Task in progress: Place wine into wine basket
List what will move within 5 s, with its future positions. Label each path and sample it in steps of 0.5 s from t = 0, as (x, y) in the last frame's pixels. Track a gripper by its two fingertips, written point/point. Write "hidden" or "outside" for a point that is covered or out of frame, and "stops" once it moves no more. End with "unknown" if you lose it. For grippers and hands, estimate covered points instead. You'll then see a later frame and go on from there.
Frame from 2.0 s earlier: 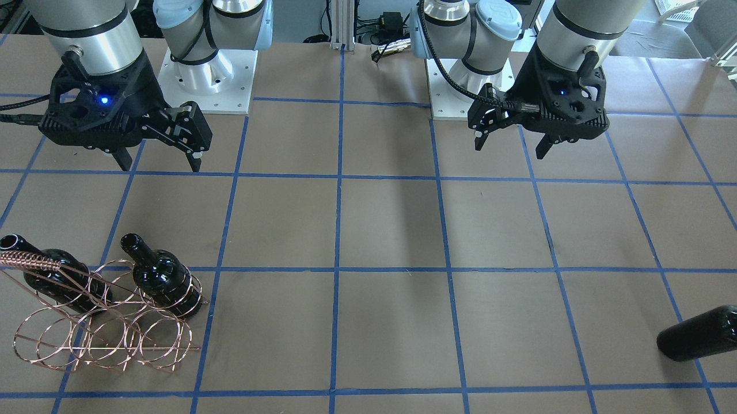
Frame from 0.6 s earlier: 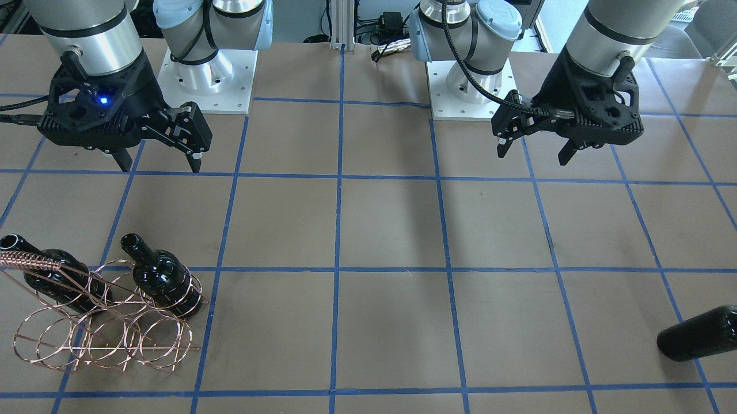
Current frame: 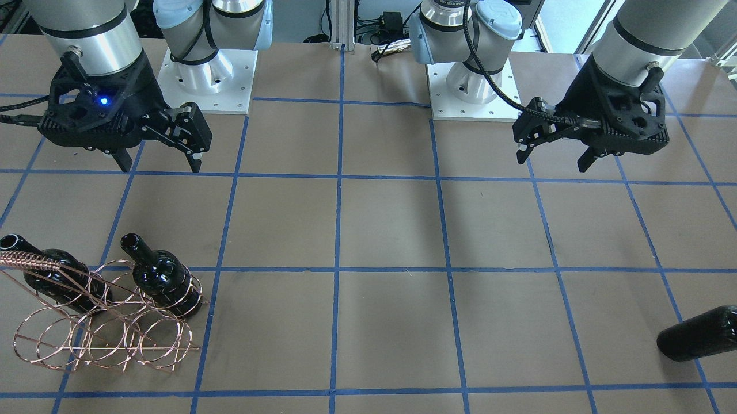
robot's left gripper: (578, 166)/(522, 159) (567, 170)/(513, 161) (573, 171)/(517, 163) (647, 207)/(588, 200) outside/(687, 240) outside outside outside outside outside outside

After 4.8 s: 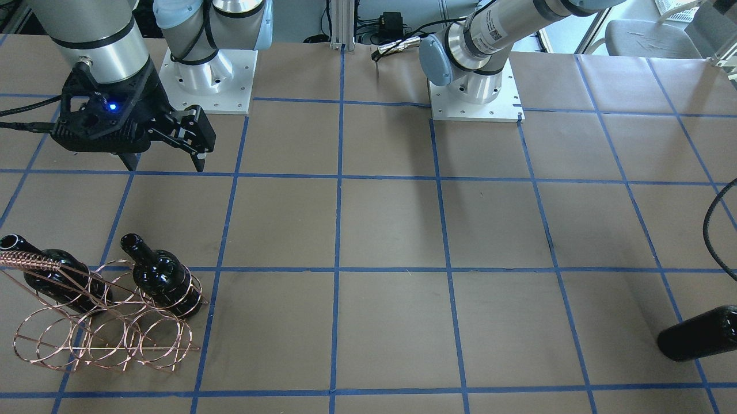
dark wine bottle: (711, 331) (710, 330) (709, 328) (668, 320) (613, 310) (561, 293) (512, 268) (463, 244) (443, 235) (440, 232) (439, 228)
robot's left gripper: outside outside outside outside (689, 304)/(671, 307) (577, 273)/(560, 276) (495, 238)/(478, 241) (476, 221)/(460, 223) (468, 217)/(452, 219) (466, 215)/(450, 216) (472, 213)/(449, 215)

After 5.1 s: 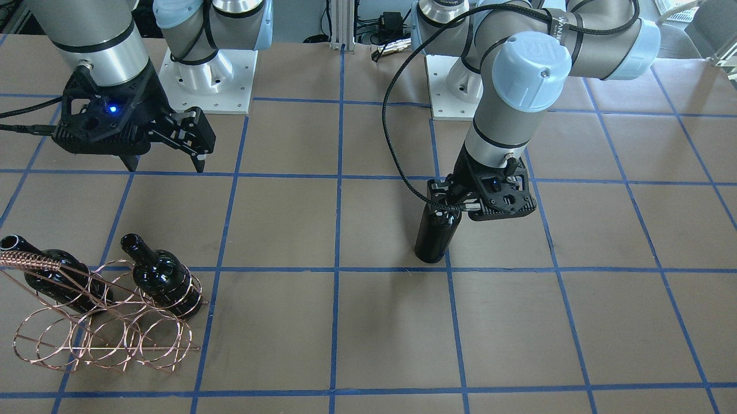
robot's left gripper: (475, 212)/(447, 215) (497, 192)/(445, 196) (570, 194)/(510, 194) (638, 173)/(577, 176) (646, 164)/(586, 168) (646, 163)/(586, 167) (637, 163)/(577, 165) (630, 157)/(570, 159) (643, 151)/(584, 155) (648, 141)/(590, 145) (650, 138)/(591, 143)
robot's right gripper: (199, 168)/(137, 167) (200, 168)/(137, 167) (199, 168)/(136, 167) (199, 169)/(136, 167) (261, 170)/(197, 165) (374, 169)/(315, 161) (444, 174)/(390, 166) (477, 185)/(425, 181) (482, 190)/(431, 192) (480, 195)/(430, 197) (475, 200)/(430, 201)

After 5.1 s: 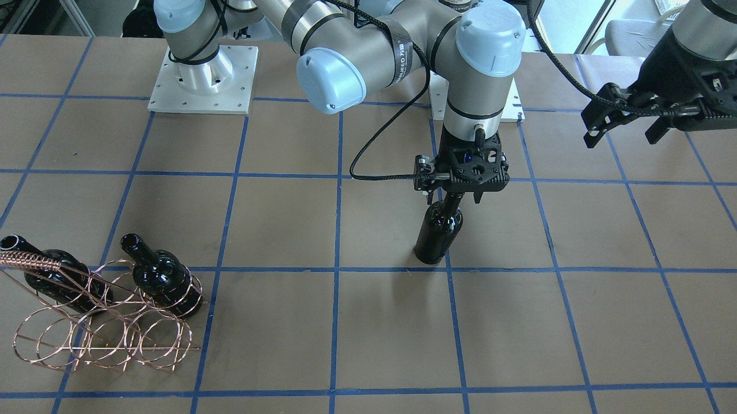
dark wine bottle: (440, 228) (442, 228) (378, 214) (304, 199) (211, 181) (123, 177) (93, 223) (81, 251) (85, 262) (91, 263) (96, 271)
robot's left gripper: (650, 138)/(591, 143) (648, 137)/(590, 141) (648, 137)/(589, 141) (635, 140)/(577, 142) (578, 139)/(519, 138) (560, 135)/(501, 133) (550, 138)/(492, 134) (539, 139)/(481, 134) stops
robot's right gripper: (475, 200)/(430, 201) (461, 201)/(444, 201) (444, 196)/(426, 196) (330, 174)/(312, 175) (206, 138)/(186, 141) (99, 127)/(75, 130) (48, 178)/(21, 183) (50, 216)/(24, 222) (50, 227)/(24, 234) (60, 231)/(36, 238) (79, 254)/(56, 260)

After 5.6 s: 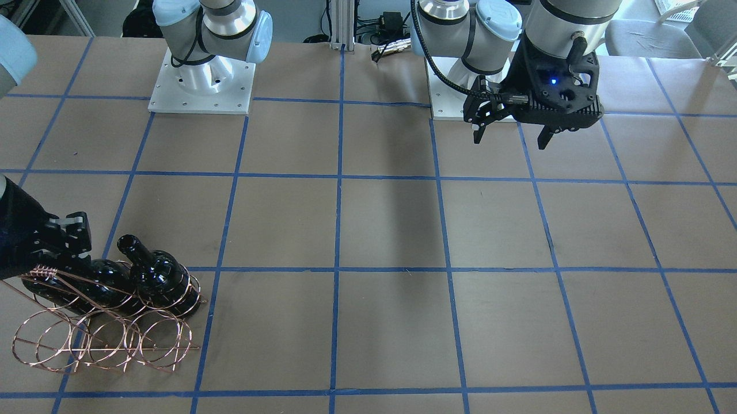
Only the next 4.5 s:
robot's left gripper: (539, 144)/(481, 139) (546, 147)/(488, 144) (559, 147)/(500, 144) stops
robot's right gripper: (86, 263)/(59, 271) (103, 239)/(38, 256) (174, 172)/(106, 174) (230, 127)/(166, 124) (228, 121)/(176, 120) (216, 126)/(154, 124) (214, 120)/(151, 118) (214, 122)/(151, 120) (209, 142)/(143, 140) (209, 145)/(143, 143)

